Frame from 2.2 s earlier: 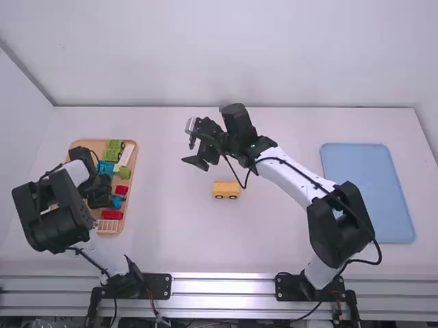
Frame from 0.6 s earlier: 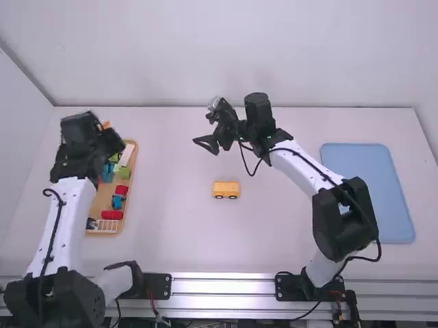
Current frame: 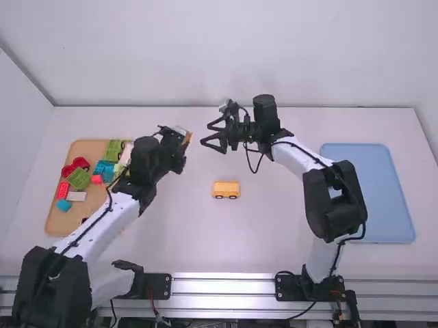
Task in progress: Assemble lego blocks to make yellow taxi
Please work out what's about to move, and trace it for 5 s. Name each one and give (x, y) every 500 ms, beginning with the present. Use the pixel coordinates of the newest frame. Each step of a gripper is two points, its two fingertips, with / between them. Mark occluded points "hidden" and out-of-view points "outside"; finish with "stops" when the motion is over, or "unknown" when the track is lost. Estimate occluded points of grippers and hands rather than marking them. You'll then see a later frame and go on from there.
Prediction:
yellow lego brick: (186, 139) (191, 138) (201, 138) (204, 139) (211, 140) (217, 142) (218, 144) (217, 146) (215, 151) (200, 163) (195, 180)
robot's left gripper: (182, 140)/(188, 143) (188, 142)/(193, 144) (201, 140)/(205, 142) (200, 138)/(205, 140) (189, 138)/(215, 145) (204, 134)/(217, 154) (216, 144)/(220, 161) (217, 145)/(219, 153) (217, 152)/(219, 158) (191, 163)/(195, 167) (191, 185)/(192, 192)
robot's right gripper: (201, 141)/(207, 126) (188, 144)/(195, 130) (192, 138)/(200, 128) (195, 133)/(199, 129) (203, 130)/(207, 125) (216, 135)/(216, 129) (211, 144)/(209, 138) (211, 145)/(209, 139) (210, 148)/(207, 126) (229, 130)/(246, 121) (234, 135)/(256, 125)

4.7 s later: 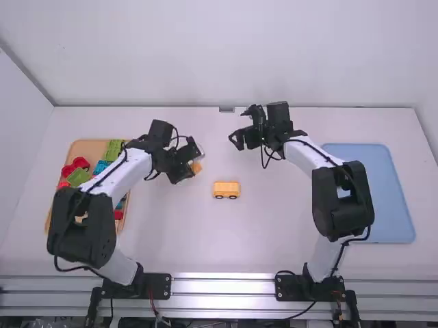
yellow lego brick: (194, 168) (196, 189) (194, 189) (194, 189) (194, 189) (194, 188) (193, 186) (193, 180) (210, 178) (216, 181) (220, 183)
robot's left gripper: (190, 170)/(193, 176) (192, 184)/(192, 191) (194, 178)/(194, 202) (187, 169)/(191, 192) (191, 179)/(195, 202) (194, 185)/(195, 192) (194, 187)/(194, 193) (193, 172)/(193, 179) (213, 175)/(213, 182) (217, 176)/(217, 184) (221, 180)/(221, 187)
robot's right gripper: (230, 137)/(250, 129) (235, 134)/(256, 125) (235, 134)/(256, 125) (235, 134)/(256, 124) (235, 135)/(256, 124) (235, 135)/(256, 124) (241, 138)/(262, 127) (237, 170)/(248, 149) (227, 198)/(231, 173) (226, 202)/(228, 178) (224, 197)/(225, 183)

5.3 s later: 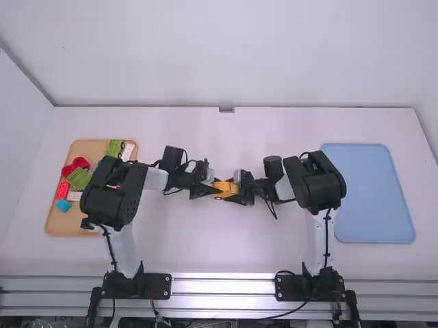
yellow lego brick: (222, 186) (222, 187) (224, 187) (225, 187) (225, 186) (255, 173) (330, 141) (368, 171) hidden hidden (363, 184)
yellow lego car base with wheels: (226, 191) (224, 192) (225, 192) (225, 192) (225, 190) (255, 177) (331, 145) (366, 174) hidden hidden (360, 187)
robot's left gripper: (222, 183)/(222, 191) (222, 184)/(222, 191) (226, 185)/(226, 192) (226, 185)/(226, 193) (219, 175)/(219, 189) (186, 148)/(195, 170) (165, 148)/(184, 161) (150, 152)/(174, 154) (142, 149)/(168, 152) (120, 131)/(153, 135) (115, 132)/(145, 134)
robot's right gripper: (224, 197)/(224, 183) (222, 198)/(223, 184) (223, 198)/(224, 184) (223, 198)/(224, 184) (224, 197)/(224, 183) (232, 186)/(235, 173) (324, 148)/(340, 146) (358, 175)/(374, 181) (345, 169)/(375, 176) (310, 145)/(345, 142) (310, 145)/(340, 143)

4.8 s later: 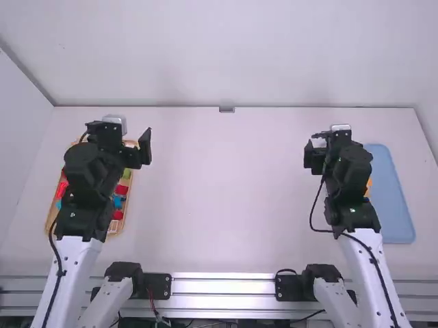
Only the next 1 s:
robot's left gripper: (116, 126)/(149, 130) (117, 147)/(140, 148) (130, 175)/(140, 175)
robot's right gripper: (311, 141)/(345, 139) (309, 160)/(331, 160) (308, 186)/(317, 186)

